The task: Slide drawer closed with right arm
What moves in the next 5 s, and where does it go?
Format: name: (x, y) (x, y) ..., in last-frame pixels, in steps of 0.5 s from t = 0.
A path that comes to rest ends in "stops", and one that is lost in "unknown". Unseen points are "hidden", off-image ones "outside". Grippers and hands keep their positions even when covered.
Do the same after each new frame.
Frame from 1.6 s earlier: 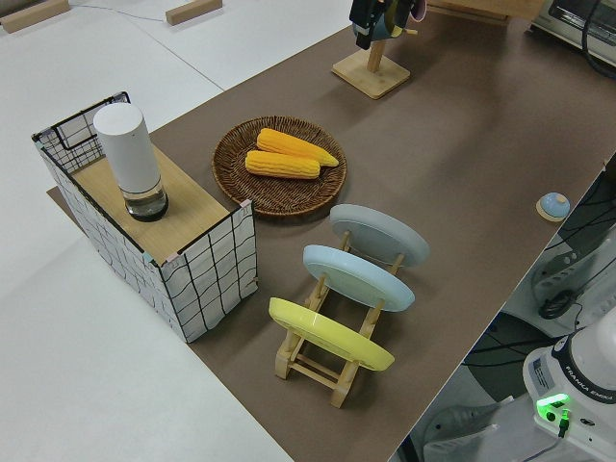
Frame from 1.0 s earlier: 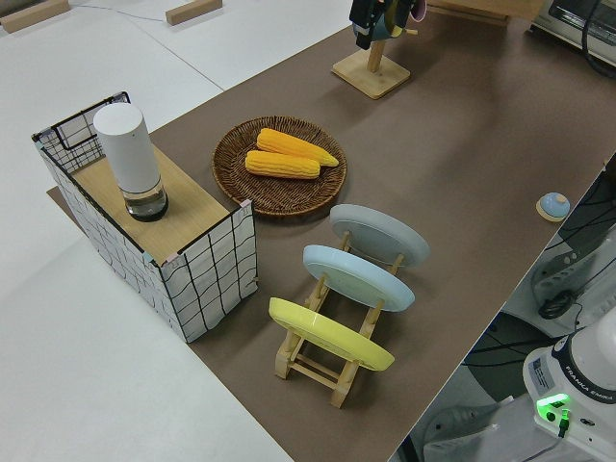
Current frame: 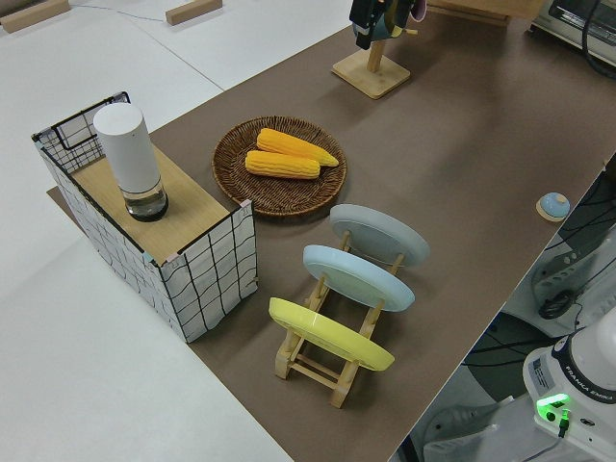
wooden drawer: (489, 6) (489, 6) (489, 6) (489, 6) (489, 6) (489, 6) (489, 6) (486, 6) (478, 6) (472, 6) (472, 6)

